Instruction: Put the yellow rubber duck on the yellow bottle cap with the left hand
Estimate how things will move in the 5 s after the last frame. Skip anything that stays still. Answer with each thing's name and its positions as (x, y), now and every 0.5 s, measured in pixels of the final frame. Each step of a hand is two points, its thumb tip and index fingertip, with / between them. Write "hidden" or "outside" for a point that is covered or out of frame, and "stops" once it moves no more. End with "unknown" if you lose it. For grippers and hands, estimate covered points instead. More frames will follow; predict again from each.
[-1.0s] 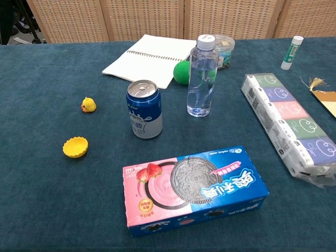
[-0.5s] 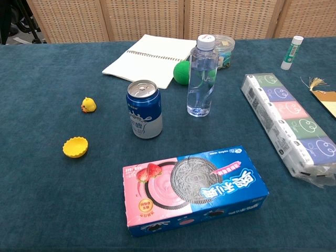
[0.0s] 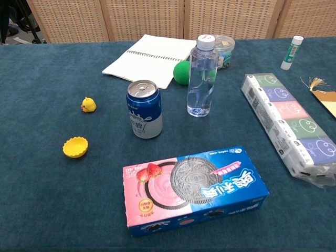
yellow rubber duck: (89, 105) (89, 105) (89, 105) (89, 105) (89, 105) (89, 105) (89, 106) (87, 105) (86, 100) (89, 111) (87, 122)
left robot hand: outside outside (40, 98)/(53, 69) (75, 107)/(86, 84) (81, 109)/(89, 90) (85, 114)/(90, 98) (86, 112)/(90, 99) (85, 111)/(88, 100) (84, 106)/(88, 95) (87, 118)/(92, 106) (84, 129)/(91, 116)

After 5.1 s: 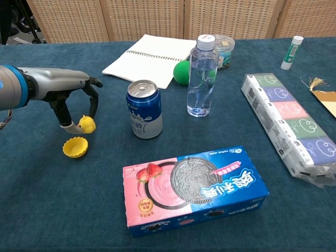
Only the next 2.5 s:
yellow rubber duck: (87, 124) (84, 131) (78, 136) (74, 138) (76, 144) (76, 144)
left robot hand: (83, 131)/(90, 119) (80, 138)/(89, 125) (73, 142)/(83, 131) (70, 144)/(81, 131) (70, 137)/(85, 114) (71, 87)/(90, 39)

